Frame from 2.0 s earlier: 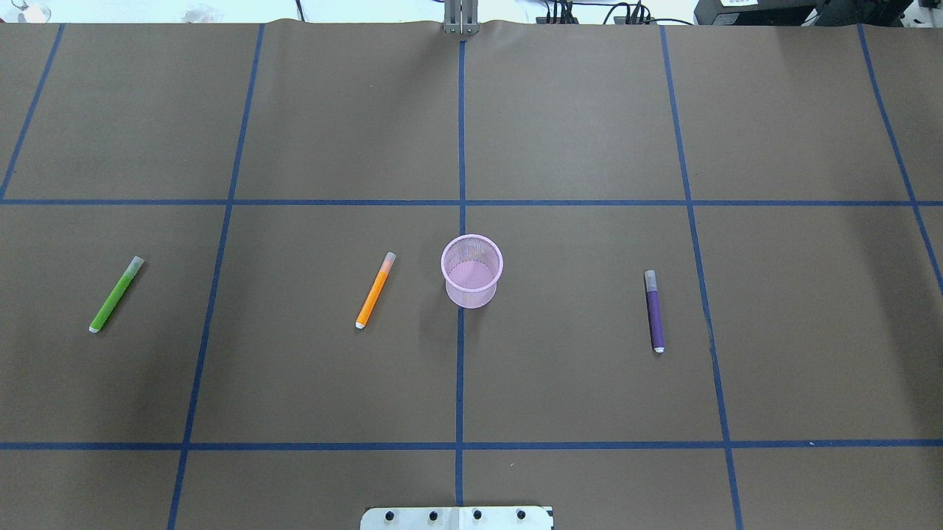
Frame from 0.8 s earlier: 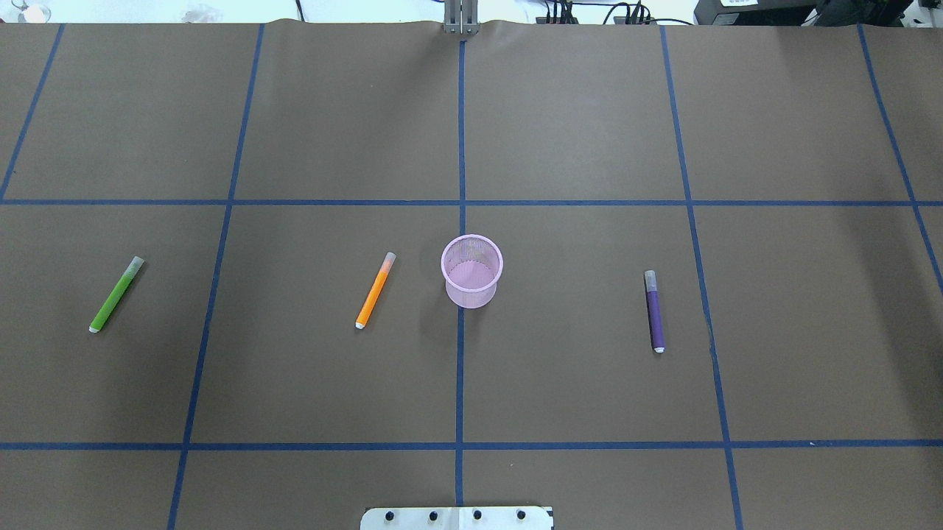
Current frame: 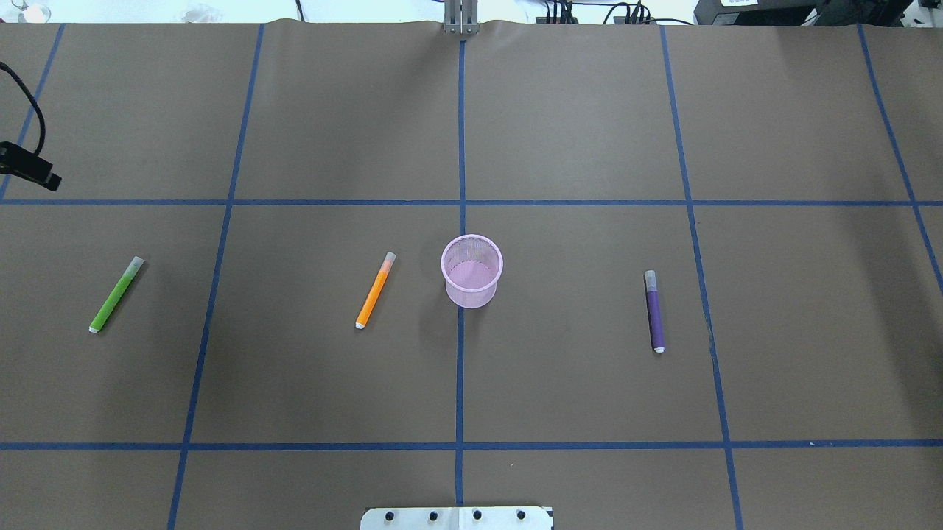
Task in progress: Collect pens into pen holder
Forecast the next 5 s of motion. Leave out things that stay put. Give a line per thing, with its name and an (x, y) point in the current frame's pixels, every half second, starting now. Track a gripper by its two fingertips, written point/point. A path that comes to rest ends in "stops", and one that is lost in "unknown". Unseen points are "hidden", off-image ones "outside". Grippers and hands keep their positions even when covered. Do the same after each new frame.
green pen: (116, 294) (116, 294) (116, 294) (116, 294) (116, 294) (116, 294) (116, 294) (116, 294) (121, 284) (129, 268) (158, 221)
robot's left gripper: outside/(49, 185) (74, 226)/(127, 237) (87, 258)/(139, 269) (93, 268)/(142, 279) (100, 275)/(144, 286) (103, 278)/(143, 288) (106, 280)/(142, 289) (109, 281)/(141, 288) (121, 284)/(131, 287) (129, 272)/(138, 274) (155, 213)/(165, 215)

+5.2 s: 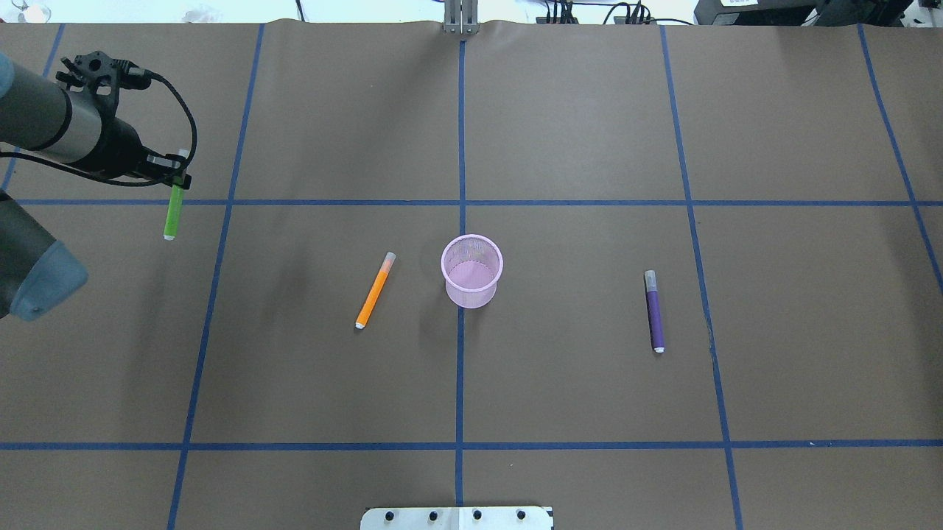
green pen: (175, 194) (199, 173) (204, 169) (206, 167) (209, 165) (209, 165) (209, 165) (209, 165) (209, 165) (209, 165) (218, 154)
robot's left gripper: (177, 185)/(186, 186) (202, 160)/(211, 161) (210, 152)/(220, 154) stops

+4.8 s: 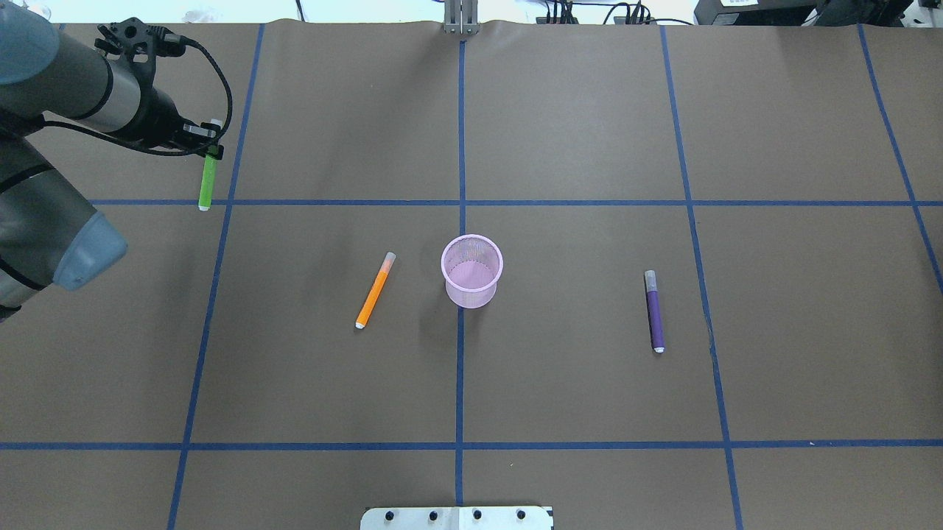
green pen: (209, 165) (235, 134) (282, 87) (369, 145) (428, 186) (461, 212) (462, 221) (469, 242) (474, 264) stops
robot's left gripper: (210, 154)/(220, 155) (233, 122)/(243, 123) (289, 65)/(299, 66) (376, 123)/(386, 125) (432, 194)/(442, 197) (458, 198)/(468, 201) (460, 217)/(470, 219) (458, 228)/(488, 237) (447, 209)/(500, 223) (407, 189)/(460, 197) (369, 208)/(424, 214)
robot's right gripper: outside outside outside outside outside outside outside outside outside outside (907, 44)/(915, 42)

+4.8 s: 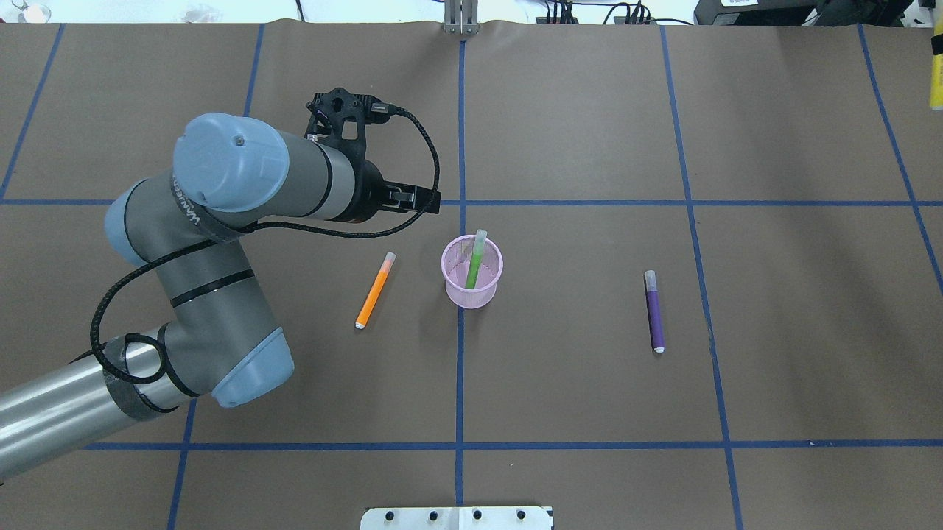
yellow pen: (939, 54) (830, 61) (723, 93) (653, 123) (622, 134) stops
robot's left gripper: (379, 197)/(434, 204) (360, 219)/(415, 228) (351, 238)/(402, 249) (354, 257)/(400, 269) (364, 267)/(404, 277) (368, 273)/(402, 281) (370, 275)/(397, 282) (376, 279)/(391, 282) stops
robot's right gripper: (937, 53)/outside (835, 48)/(843, 46) (728, 84)/(736, 81) (641, 126)/(649, 123) (616, 133)/(623, 130) stops

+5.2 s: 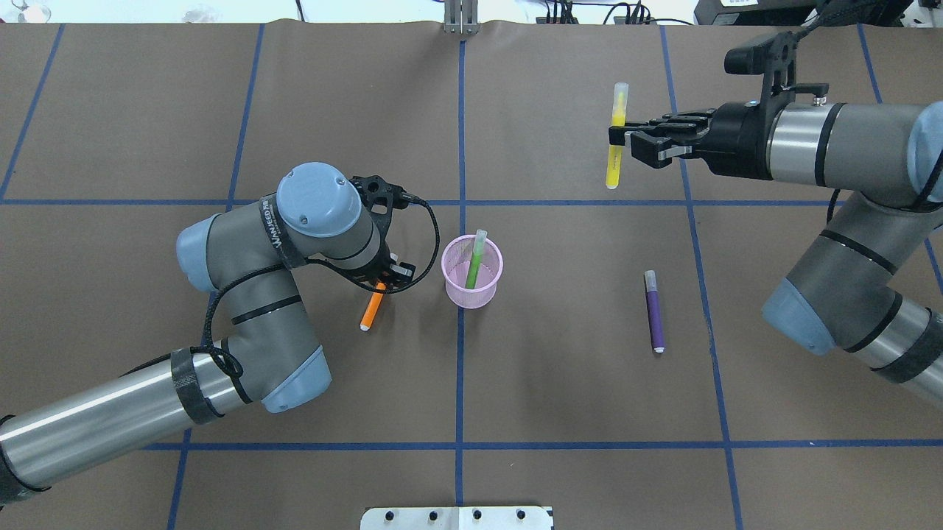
orange pen: (379, 292) (380, 290) (381, 278) (350, 205) (323, 154) (319, 149) (319, 151) (326, 141) (334, 127) (338, 109) (387, 137)
yellow pen: (616, 135) (616, 135) (613, 134) (566, 137) (494, 168) (468, 196) (464, 225) (466, 242) (468, 256) stops
robot's left gripper: (375, 280)/(391, 284) (380, 281)/(389, 283) (379, 257)/(388, 259) (347, 186)/(357, 188) (324, 141)/(334, 144) (321, 136)/(331, 139) (321, 138)/(331, 141) (322, 140)/(332, 143) (330, 129)/(340, 132) (337, 94)/(347, 97) (383, 107)/(393, 109)
robot's right gripper: (610, 136)/(617, 132) (610, 135)/(617, 131) (605, 132)/(613, 128) (557, 137)/(564, 133) (488, 166)/(497, 162) (462, 191)/(470, 186) (457, 222)/(466, 217) (454, 239)/(464, 233) (440, 252)/(484, 229) (462, 221)/(516, 208) (563, 182)/(620, 181)

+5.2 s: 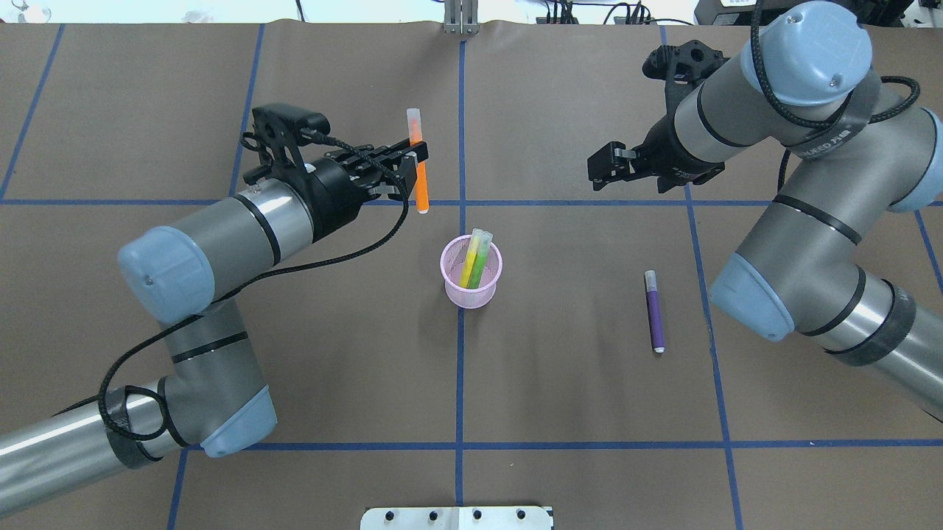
orange pen: (418, 160) (438, 187) (455, 213) (462, 235) (470, 257) (472, 263) stops
robot's left gripper: (411, 139)/(421, 142) (431, 178)/(439, 180) (450, 198)/(458, 201) (457, 223)/(465, 226) (466, 228)/(481, 234) (450, 213)/(494, 230) (430, 164)/(482, 174) (376, 124)/(430, 122) (323, 99)/(379, 92) (313, 93)/(368, 85) (311, 92)/(367, 85)
robot's right gripper: (591, 184)/(650, 186) (608, 191)/(667, 197) (608, 191)/(668, 198) (608, 193)/(668, 199) (609, 193)/(668, 200) (612, 196)/(671, 202) (617, 201)/(676, 207) (630, 229)/(688, 235) (629, 263)/(685, 266) (633, 283)/(685, 286) (635, 295)/(676, 296)

